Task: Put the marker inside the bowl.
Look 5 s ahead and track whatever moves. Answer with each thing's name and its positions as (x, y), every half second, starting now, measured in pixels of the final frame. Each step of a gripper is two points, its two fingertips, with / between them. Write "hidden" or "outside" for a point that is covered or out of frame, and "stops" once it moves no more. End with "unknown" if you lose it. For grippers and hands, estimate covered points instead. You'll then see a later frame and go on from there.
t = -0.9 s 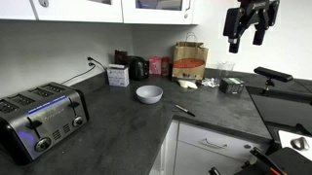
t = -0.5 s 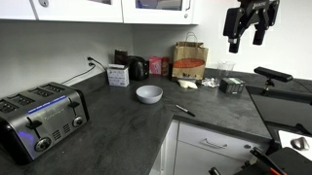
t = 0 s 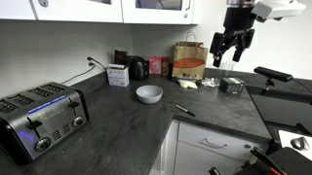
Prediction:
gray marker with black cap: (185, 110) (185, 110) (185, 110) (185, 110) (185, 110) (186, 110) (181, 105) (174, 98) (167, 92) (170, 89) (164, 83)
gripper: (234, 61)/(217, 65) (218, 86)/(204, 91) (208, 99)/(196, 105) (201, 105)/(190, 111) (196, 106)/(186, 111) (194, 110)/(189, 113) (192, 112)/(190, 113) (183, 108)/(182, 109) (172, 97)/(172, 98) (176, 96)/(177, 96) (169, 90)/(170, 90)

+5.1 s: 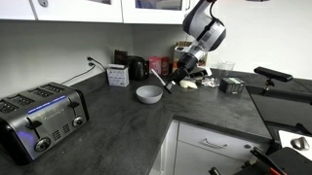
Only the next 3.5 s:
gray marker with black cap: (161, 82) (157, 79) (157, 79) (154, 78) (150, 82) (150, 86) (149, 91) (149, 95)
gripper: (166, 90)/(167, 90) (161, 87)/(162, 87) (162, 86)/(162, 86) (158, 86)/(158, 86) (154, 88)/(154, 89) (150, 88)/(150, 89) (152, 85)/(152, 90) (155, 88)/(152, 93)

